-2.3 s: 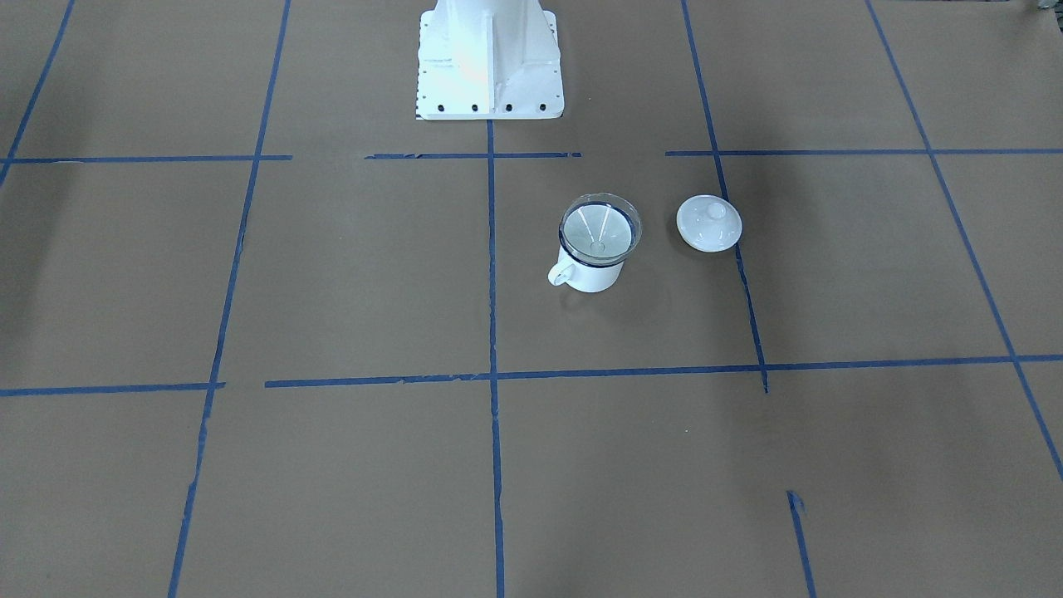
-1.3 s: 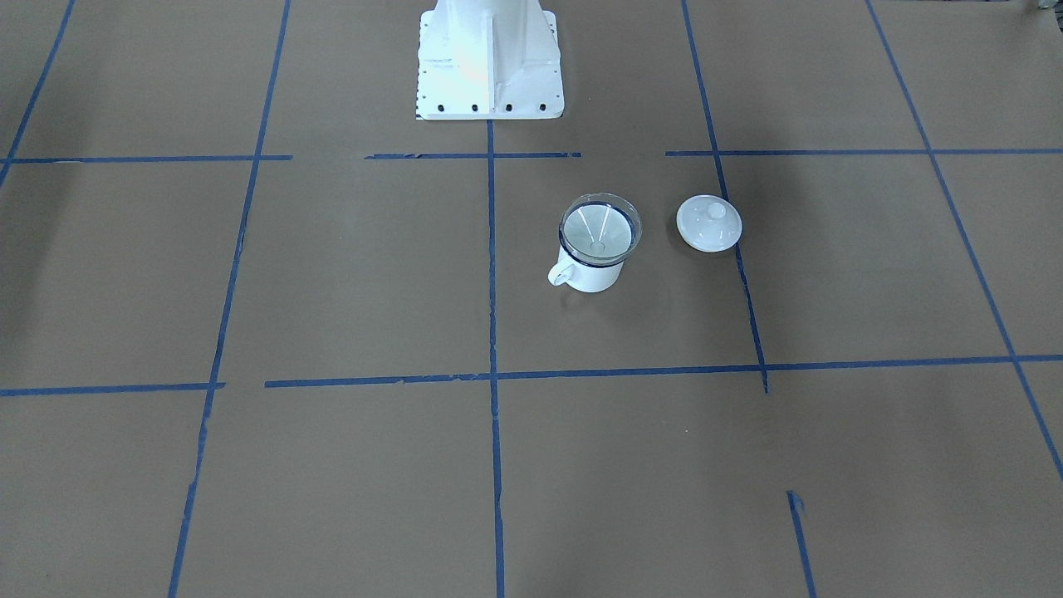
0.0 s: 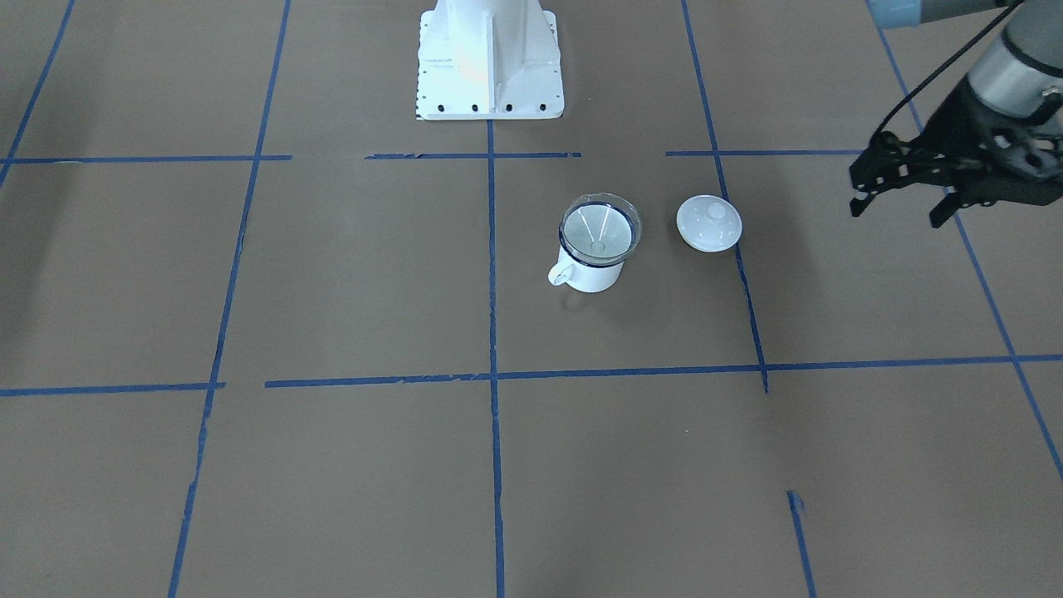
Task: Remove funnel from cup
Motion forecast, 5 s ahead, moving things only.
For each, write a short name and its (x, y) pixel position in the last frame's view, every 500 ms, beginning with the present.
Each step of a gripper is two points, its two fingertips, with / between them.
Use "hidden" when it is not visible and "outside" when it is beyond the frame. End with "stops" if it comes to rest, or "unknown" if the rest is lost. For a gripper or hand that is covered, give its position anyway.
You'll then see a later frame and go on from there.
clear plastic funnel: (600, 233) (600, 233) (600, 233) (600, 233) (599, 233) (598, 234) (598, 233) (599, 230) (606, 217) (636, 201) (677, 250)
robot's left gripper: (933, 223)/(859, 212) (801, 222)/(733, 209) (698, 213)/(635, 208) (675, 233)/(619, 233) (662, 233)/(620, 233) (648, 233)/(620, 232) (638, 233)/(631, 233) (636, 230)/(633, 230) (643, 219)/(640, 219) (687, 196)/(683, 196) (714, 236)/(711, 236)

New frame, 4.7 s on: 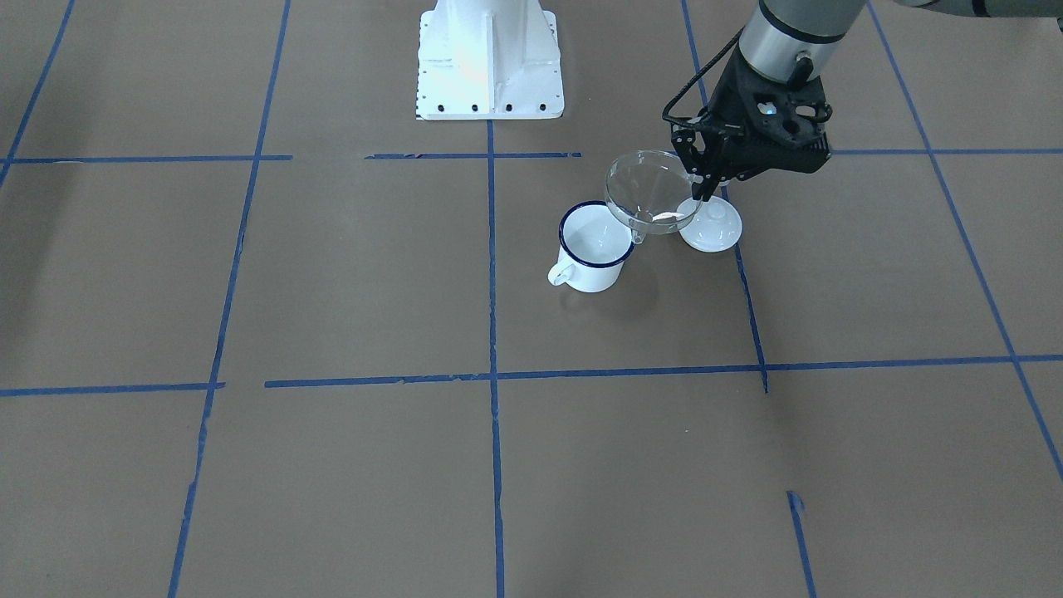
clear plastic funnel: (649, 194) (694, 283) (738, 371) (751, 419) (726, 416) (720, 416) (720, 417) (721, 418) (726, 420) (735, 423) (743, 425)
robot's left gripper: (700, 199)/(697, 198) (726, 275)/(723, 274) (792, 374)/(787, 374) (801, 413)/(798, 413) (764, 402)/(761, 401) (758, 400)/(755, 400) (762, 402)/(752, 401) (783, 397)/(729, 394) (787, 361)/(724, 350) (816, 291)/(756, 274) (811, 257)/(754, 241)

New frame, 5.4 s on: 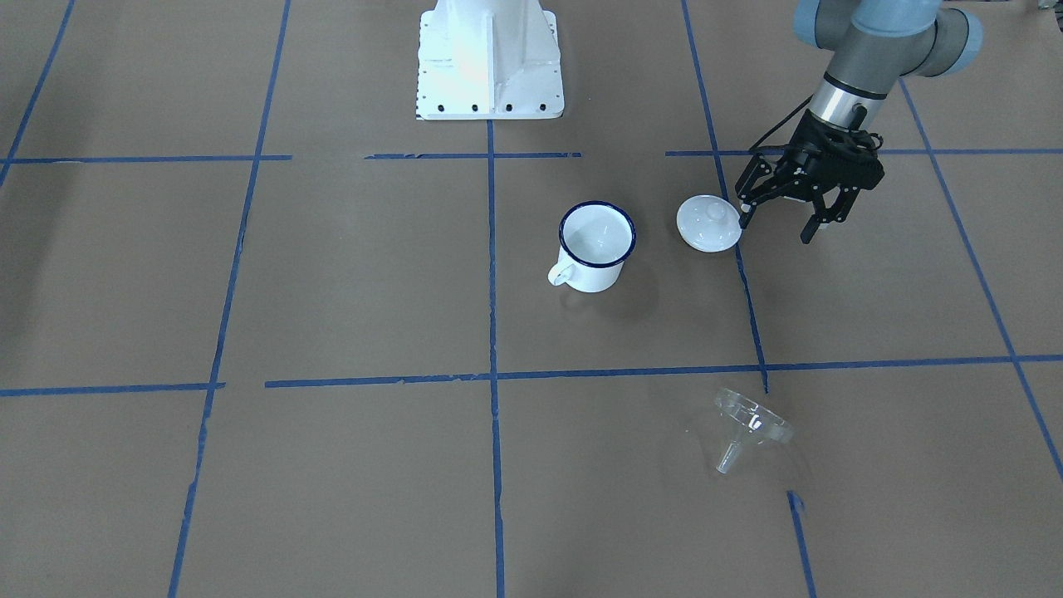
white round lid: (709, 223) (709, 223) (709, 223) (709, 223) (709, 223) (709, 223) (708, 223) (707, 223) (708, 215) (708, 195) (682, 181)
robot's left gripper: (800, 242)/(743, 229) (774, 243)/(715, 235) (761, 238)/(705, 233) (746, 226)/(693, 223) (741, 224)/(697, 222) (736, 223)/(700, 221) (732, 220)/(698, 218) (727, 219)/(700, 218) (723, 215)/(702, 213) (733, 187)/(711, 186) (720, 171)/(695, 169)

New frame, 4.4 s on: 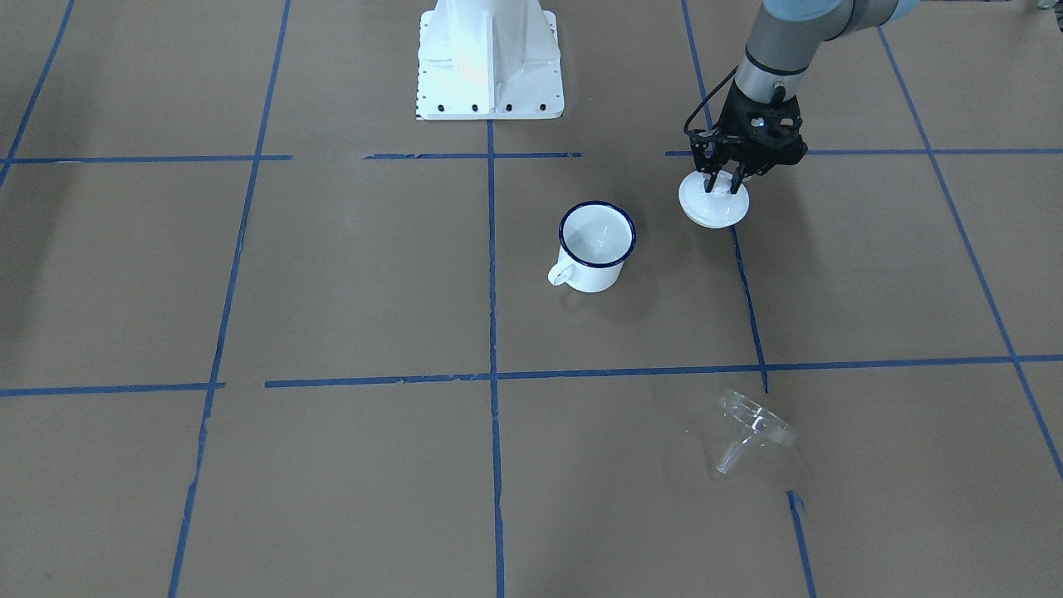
white round lid: (713, 198) (687, 184) (656, 185) (615, 215) (609, 220) (602, 224) stops
robot's left gripper: (730, 193)/(708, 191) (729, 175)/(704, 174) (670, 177)/(645, 175) (630, 213)/(606, 211) (617, 224)/(594, 222) (615, 224)/(591, 221) (615, 224)/(591, 221) (615, 225)/(590, 223) (635, 222)/(573, 216) (648, 212)/(582, 202) (773, 254)/(697, 237)

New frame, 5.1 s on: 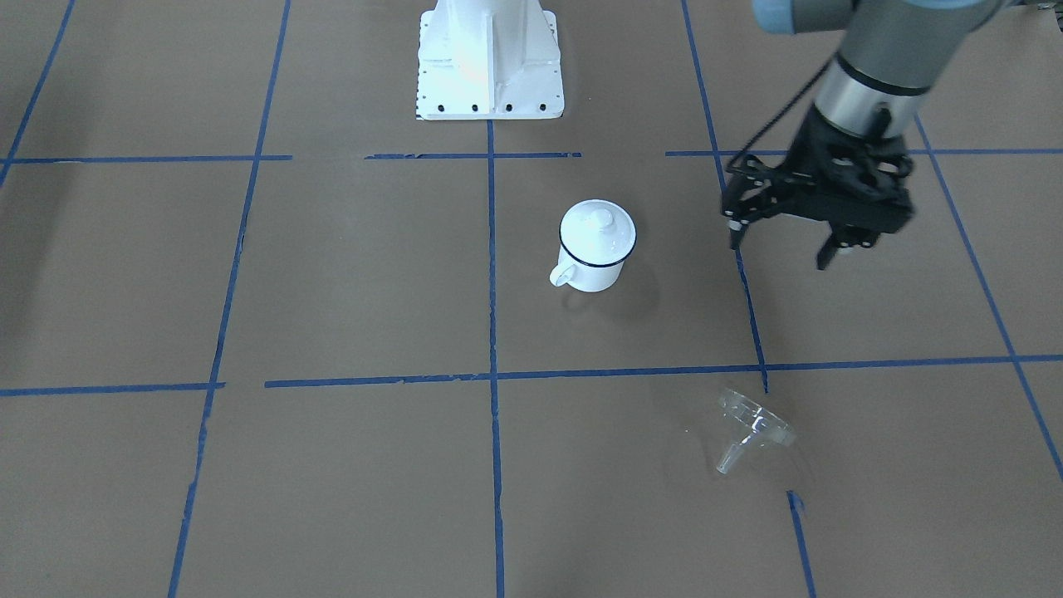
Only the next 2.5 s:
robot's left gripper: (825, 269)/(746, 250) outside/(1029, 292) outside outside outside outside

